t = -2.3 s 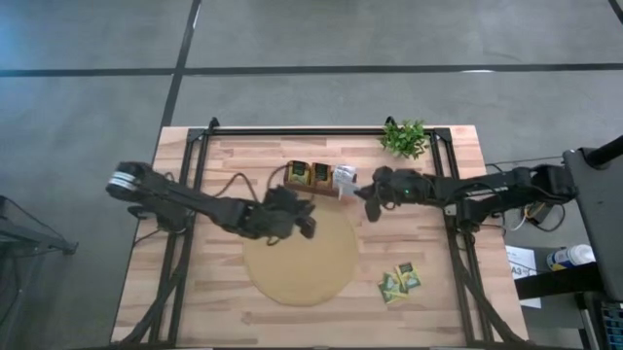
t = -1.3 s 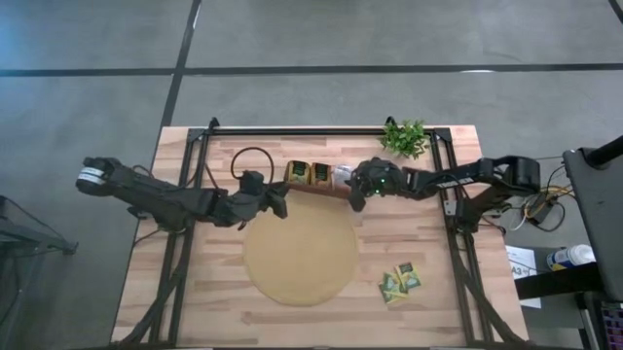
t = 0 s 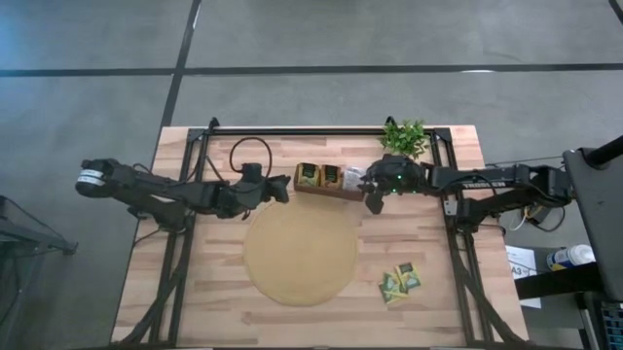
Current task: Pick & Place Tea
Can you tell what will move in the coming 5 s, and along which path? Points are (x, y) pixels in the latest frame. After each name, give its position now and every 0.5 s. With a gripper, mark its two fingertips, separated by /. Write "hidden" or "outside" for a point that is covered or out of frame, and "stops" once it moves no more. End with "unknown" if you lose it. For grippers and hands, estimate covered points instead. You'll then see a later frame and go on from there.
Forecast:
robot's left gripper: (285, 176)/(290, 177) (282, 166)/(287, 165) (287, 164)/(291, 164) (291, 170)/(296, 170) (290, 168)/(294, 168) (289, 167)/(294, 167) (291, 169)/(296, 169) (297, 171)/(302, 172) (302, 165)/(306, 167) (320, 188)/(323, 192) (334, 217)/(337, 219)
robot's right gripper: (357, 187)/(359, 181) (355, 189)/(357, 183) (353, 187)/(355, 182) (353, 187)/(355, 182) (353, 187)/(355, 182) (357, 191)/(360, 187) (372, 209)/(375, 206) (385, 234)/(387, 230) (407, 257)/(410, 253) (415, 262)/(416, 258) (414, 259)/(414, 254)

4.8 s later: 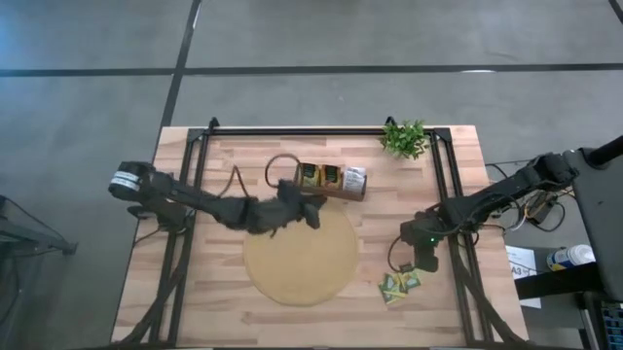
green tea packet: (408, 276) (407, 277) (396, 276) (380, 271) (380, 267) (381, 266) (379, 266) (378, 265) (373, 262) (365, 257) (353, 246)
green tea packet: (394, 285) (394, 285) (385, 281) (367, 269) (362, 262) hidden hidden hidden hidden hidden (353, 257)
green tea packet: (390, 291) (390, 291) (381, 287) (366, 281) hidden hidden hidden hidden hidden hidden hidden
robot's left gripper: (322, 192)/(326, 194) (363, 255)/(367, 258) (362, 274)/(367, 277) (354, 279)/(358, 283) (367, 263)/(371, 266) (380, 277)/(384, 279) (369, 273)/(373, 276) (367, 269)/(371, 271) (367, 269)/(371, 272) (363, 270)/(367, 272) (353, 262)/(358, 265)
robot's right gripper: (416, 256)/(416, 251) (419, 272)/(419, 267) (410, 284)/(410, 280) (379, 272)/(380, 267) (390, 257)/(392, 253) (388, 259)/(391, 252) (387, 264)/(390, 255) (385, 268)/(388, 261) (382, 263)/(382, 262) (380, 259)/(380, 259) (369, 236)/(369, 236)

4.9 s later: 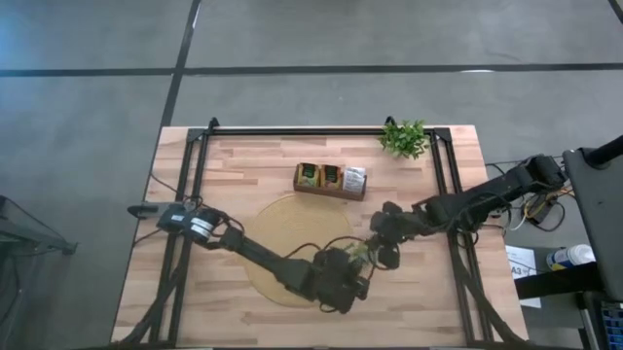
green tea packet: (358, 253) (334, 220) (310, 187) (306, 179) hidden hidden hidden hidden (309, 174) stops
robot's left gripper: (358, 266)/(363, 269) (320, 250)/(326, 252) (295, 241)/(300, 243) (262, 216)/(265, 217) (256, 215)/(257, 214) (262, 219)/(264, 220) (297, 240)/(299, 244) (332, 238)/(333, 243) (344, 248)/(344, 252) (343, 253)/(344, 257) (342, 253)/(343, 257)
robot's right gripper: (371, 244)/(371, 244) (350, 197)/(350, 197) (319, 174)/(319, 174) (304, 165)/(304, 165) (308, 168)/(308, 168) (319, 199)/(319, 199) (353, 241)/(354, 240) (363, 269)/(369, 265) (359, 270)/(366, 268) (357, 264)/(364, 264) (357, 260)/(361, 259)

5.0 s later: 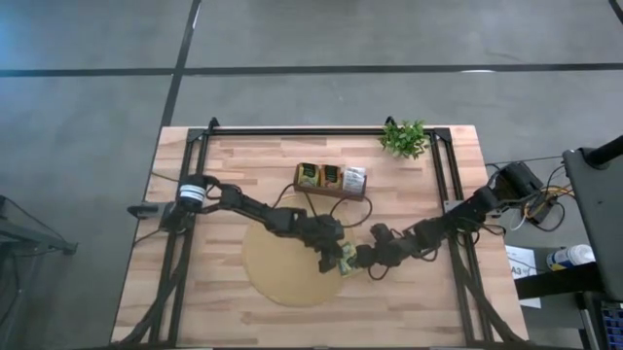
green tea packet: (349, 254) (346, 254) (346, 254) (346, 256) (345, 260) (349, 259) (347, 250) (338, 206) (312, 179) (307, 180) hidden
robot's left gripper: (342, 253)/(343, 257) (342, 263)/(343, 267) (347, 261)/(349, 265) (341, 263)/(342, 267) (337, 266)/(338, 271) (342, 266)/(343, 270) (344, 264)/(345, 267) (332, 239)/(335, 242) (298, 225)/(300, 227) (273, 207)/(274, 208) (273, 207)/(274, 208)
robot's right gripper: (357, 260)/(361, 259) (353, 251)/(355, 250) (351, 248)/(352, 248) (353, 253)/(359, 251) (353, 257)/(359, 255) (352, 259)/(357, 257) (352, 253)/(353, 252) (346, 212)/(346, 212) (325, 180)/(325, 180) (310, 173)/(310, 173) (310, 177)/(310, 177)

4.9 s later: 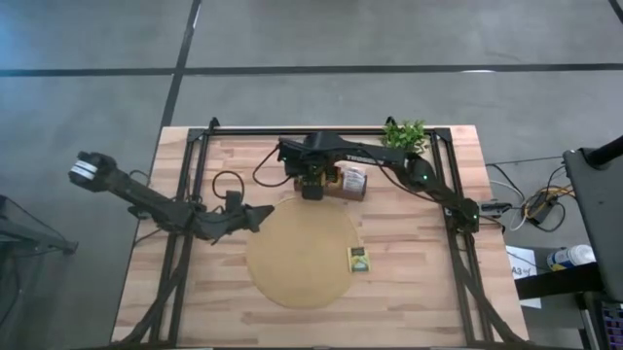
robot's left gripper: (273, 207)/(274, 208) (273, 207)/(274, 208) (272, 206)/(274, 207) (272, 207)/(274, 208) (287, 221)/(289, 223) (303, 237)/(305, 240) (337, 262)/(339, 266) (354, 271)/(357, 275) (357, 265)/(361, 268) stops
robot's right gripper: (310, 177)/(310, 177) (310, 178)/(310, 178) (309, 177)/(309, 173) (313, 177)/(314, 171) (323, 206)/(323, 200) (338, 225)/(339, 220) (372, 239)/(373, 235) (373, 247)/(374, 242) (369, 249)/(369, 245) (366, 253)/(366, 249) (361, 253)/(362, 249)

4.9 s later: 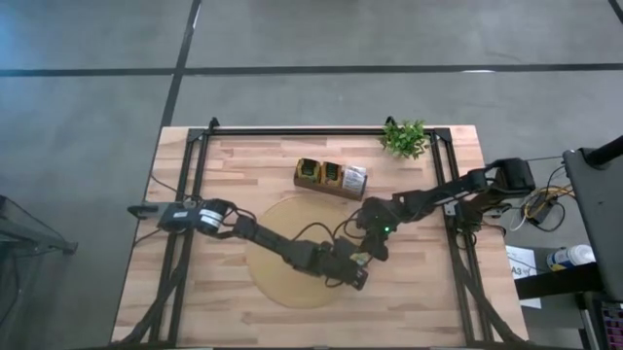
green tea packet: (360, 258) (360, 257) (360, 257) (358, 256) (341, 242) (313, 201) (308, 185) (307, 177) hidden hidden (309, 171)
robot's left gripper: (354, 263)/(358, 265) (354, 262)/(357, 265) (354, 262)/(357, 265) (352, 261)/(356, 263) (338, 255)/(343, 257) (312, 241)/(316, 242) (270, 208)/(274, 208) (267, 203)/(269, 203) (265, 204)/(267, 204) (264, 203)/(267, 203) (269, 201)/(271, 201)
robot's right gripper: (361, 253)/(361, 249) (361, 250)/(361, 246) (361, 251)/(361, 245) (363, 251)/(363, 251) (354, 244)/(354, 244) (323, 196)/(323, 196) (313, 171)/(313, 171) (315, 172)/(315, 172) (313, 179)/(313, 179) (314, 180)/(314, 177) (318, 190)/(318, 182)

